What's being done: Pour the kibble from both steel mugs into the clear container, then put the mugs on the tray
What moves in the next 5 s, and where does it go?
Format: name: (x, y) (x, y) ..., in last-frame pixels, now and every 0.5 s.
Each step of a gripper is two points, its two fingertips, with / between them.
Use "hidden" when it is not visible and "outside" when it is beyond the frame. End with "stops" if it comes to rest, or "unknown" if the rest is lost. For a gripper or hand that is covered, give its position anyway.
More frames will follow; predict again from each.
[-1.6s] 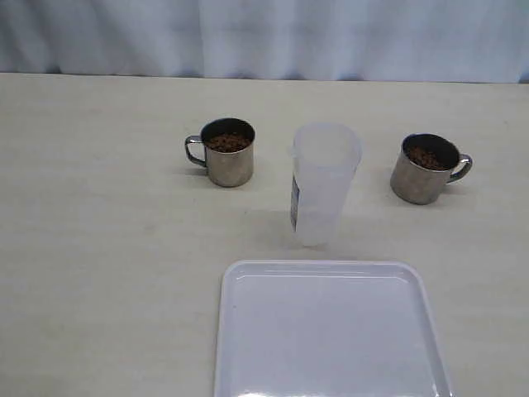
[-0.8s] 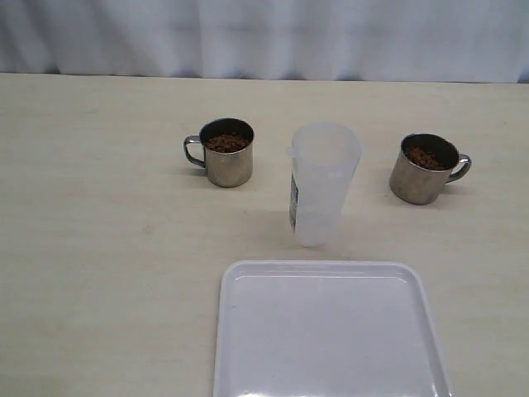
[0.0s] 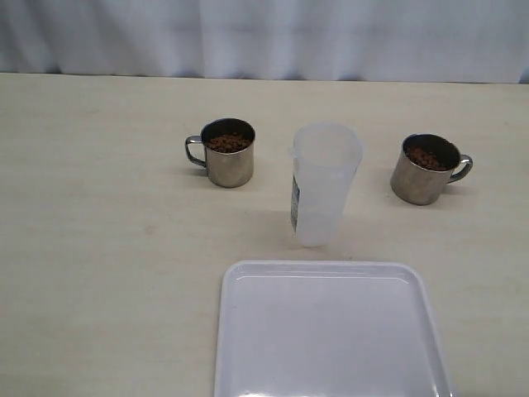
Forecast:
steel mug: (426, 169) (425, 168) (424, 168) (423, 167) (420, 165) (426, 157) (437, 144) (444, 127) (432, 134) (438, 141) (435, 109)
robot's right gripper: outside (453, 195)/(484, 193) (404, 183)/(449, 176) (398, 174)/(442, 167) (395, 172)/(438, 165) (386, 167)/(426, 160) (402, 160)/(441, 154) (444, 117)/(496, 105) (394, 147)/(444, 121) (413, 167)/(464, 140) (417, 112)/(474, 85)

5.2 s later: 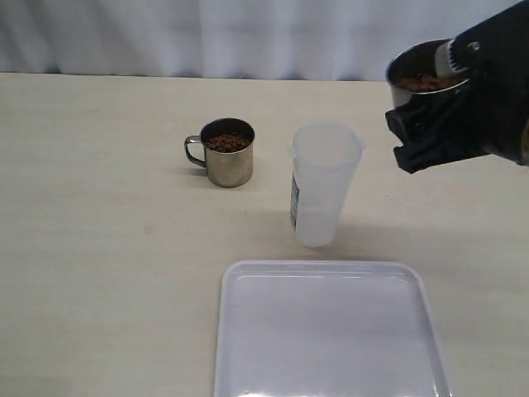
steel mug: (426, 89) (408, 88) (390, 86) (382, 86) (380, 85) (375, 81) (371, 80) (368, 82) (366, 81) (361, 79) (359, 77)
robot's right gripper: (393, 114)/(444, 83) (366, 109)/(407, 61) (369, 121)/(400, 69) (372, 120)/(395, 67) (372, 122)/(385, 66) (371, 115)/(380, 58) (372, 110)/(374, 53) (373, 110)/(371, 54) (373, 101)/(370, 45) (368, 102)/(360, 46) (369, 99)/(358, 44)

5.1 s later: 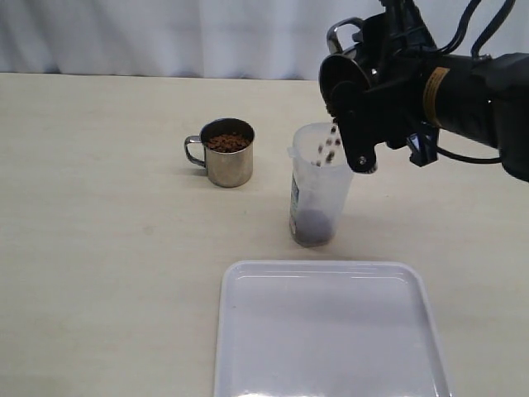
steel mug: (359, 76) (358, 75) (354, 72) (351, 70) (351, 70) (350, 70) (346, 67) (336, 54) (379, 44) (440, 72) (416, 153)
robot's right gripper: (370, 97)/(358, 43) (372, 96)/(355, 44) (369, 86)/(349, 35) (369, 86)/(343, 39) (371, 83)/(338, 43) (360, 84)/(322, 49) (362, 74)/(317, 46) (355, 88)/(325, 42) (362, 58)/outside (422, 81)/(465, 35) (386, 179)/(414, 153)

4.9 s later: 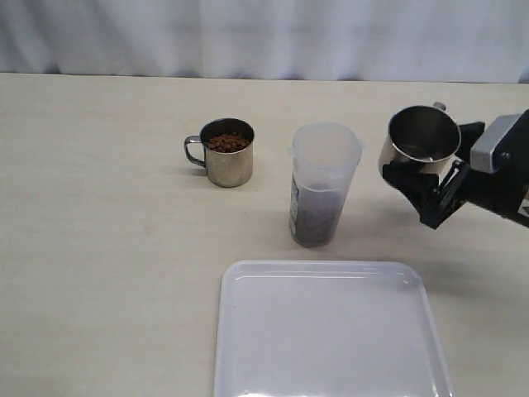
steel mug: (418, 146) (409, 177) (407, 190) (400, 190) stops
robot's right gripper: (387, 165)/(415, 136) (380, 195)/(407, 172) (378, 200)/(408, 175) (409, 158)/(452, 131) outside outside outside outside outside stops

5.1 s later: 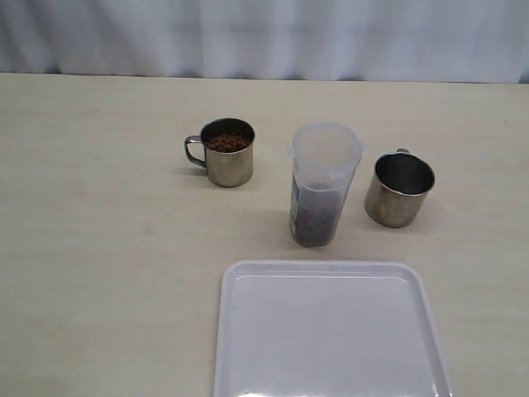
steel mug: (226, 152) (226, 152) (226, 152) (226, 152) (226, 152) (226, 152) (227, 153) (232, 153) (236, 155) (239, 151) (200, 93)
robot's left gripper: outside outside outside (91, 181)/(91, 181) (179, 173)/(185, 183) (192, 151)/(213, 181) (205, 139)/(225, 169) (234, 144)/(250, 175) (242, 138)/(261, 169) (249, 136)/(263, 166) (199, 80)/(226, 112)

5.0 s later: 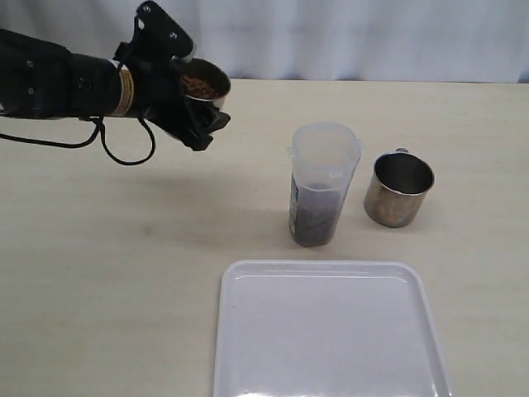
steel mug: (200, 93) (244, 89) (260, 86) (279, 89) (285, 83) (286, 84) (290, 84) (294, 84) (297, 79) (299, 76) (299, 75)
robot's left gripper: (199, 80)/(226, 112) (238, 66)/(268, 107) (257, 41)/(283, 92) (270, 66)/(288, 117) (285, 53)/(296, 107) (295, 56)/(296, 111) (306, 57)/(298, 111) (310, 60)/(297, 112) (315, 56)/(298, 107) (319, 54)/(298, 103) (321, 55)/(297, 103)

